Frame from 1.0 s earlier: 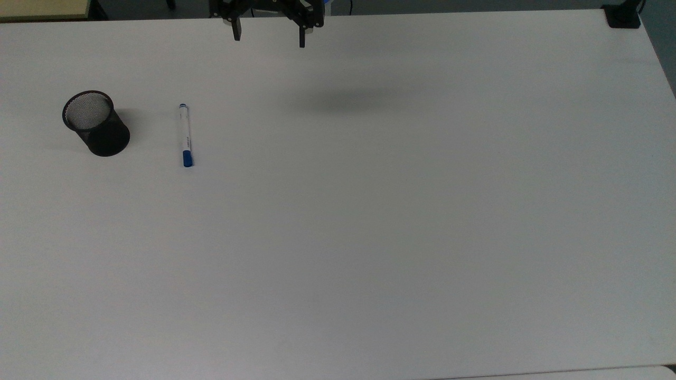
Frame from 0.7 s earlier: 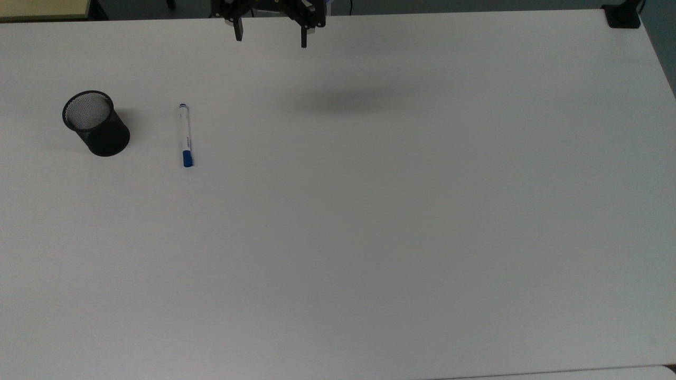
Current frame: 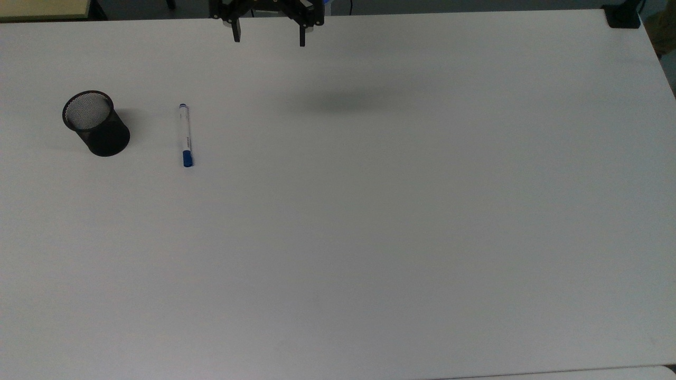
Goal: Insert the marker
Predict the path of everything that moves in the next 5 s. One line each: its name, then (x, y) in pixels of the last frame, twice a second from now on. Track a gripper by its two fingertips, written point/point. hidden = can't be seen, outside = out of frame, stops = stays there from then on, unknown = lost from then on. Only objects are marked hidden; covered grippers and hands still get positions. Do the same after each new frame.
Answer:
white marker with blue cap: (186, 135) (186, 135) (186, 135) (186, 135) (186, 135) (188, 135) (170, 130) (118, 115) (65, 108) (65, 110) (79, 117)
gripper: (240, 36)/(299, 40) (192, 45)/(250, 46) (156, 107)/(207, 107) (162, 143)/(198, 143) (174, 154)/(196, 154) (182, 155)/(191, 155) (163, 153)/(174, 153) (104, 128)/(115, 130) (37, 118)/(49, 121) (47, 119)/(58, 122) (56, 129)/(69, 132)

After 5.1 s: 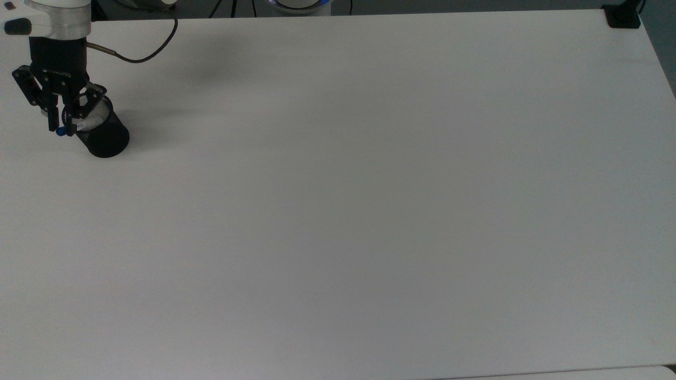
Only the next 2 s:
white marker with blue cap: (82, 118) (95, 123) stops
gripper: (55, 129)/(71, 133) (67, 128)/(120, 138) (190, 126)/(247, 127) (253, 58)/(312, 54) (248, 35)/(308, 35)

